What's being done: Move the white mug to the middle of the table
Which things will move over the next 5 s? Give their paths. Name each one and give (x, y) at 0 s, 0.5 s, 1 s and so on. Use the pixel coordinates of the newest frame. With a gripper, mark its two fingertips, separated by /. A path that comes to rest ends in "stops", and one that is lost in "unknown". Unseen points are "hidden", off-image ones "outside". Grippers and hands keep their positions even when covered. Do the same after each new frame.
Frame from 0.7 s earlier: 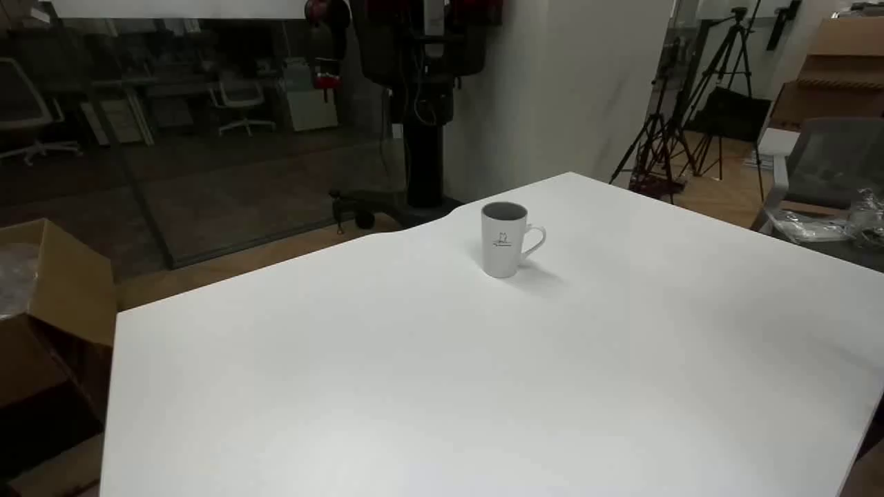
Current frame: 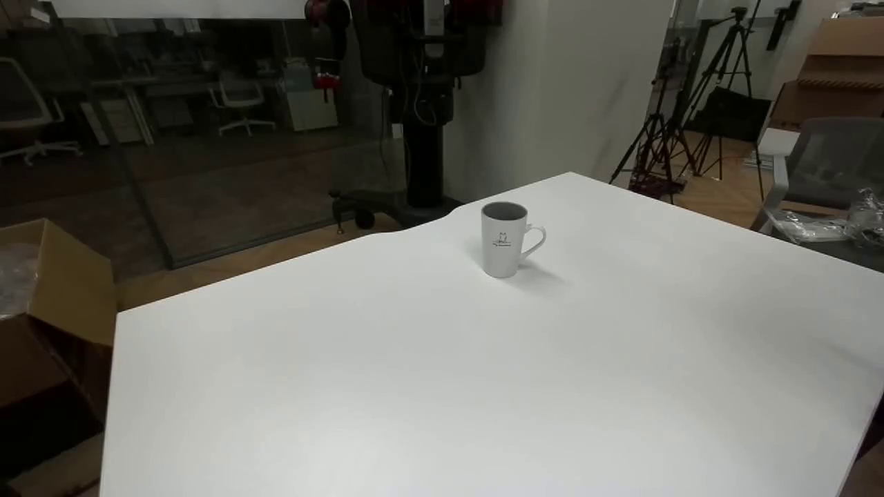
black two-finger gripper: outside outside (783, 52)/(727, 52) (732, 99)/(682, 101) (666, 141)/(657, 138) (625, 162)/(645, 153) (598, 182)/(604, 166) (569, 202)/(562, 181) (563, 206)/(553, 186) (551, 211)/(536, 190) (535, 223)/(517, 202)

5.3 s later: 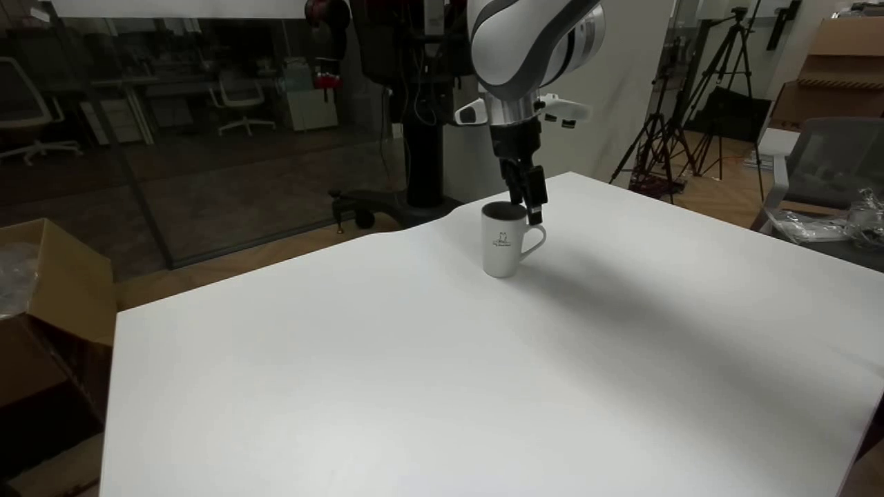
white mug: (507, 239) (507, 239) (504, 239) (494, 240) (478, 242) (463, 245) (475, 260) (517, 275) (529, 281) stops
black two-finger gripper: (536, 224)/(518, 203) (518, 239)/(500, 216) (506, 237)/(497, 223) (494, 236)/(491, 228) (481, 239)/(479, 230) (470, 243)/(467, 233) (478, 257)/(474, 246) (519, 272)/(515, 261) (532, 281)/(527, 267) (535, 282)/(530, 263) (539, 284)/(532, 260)

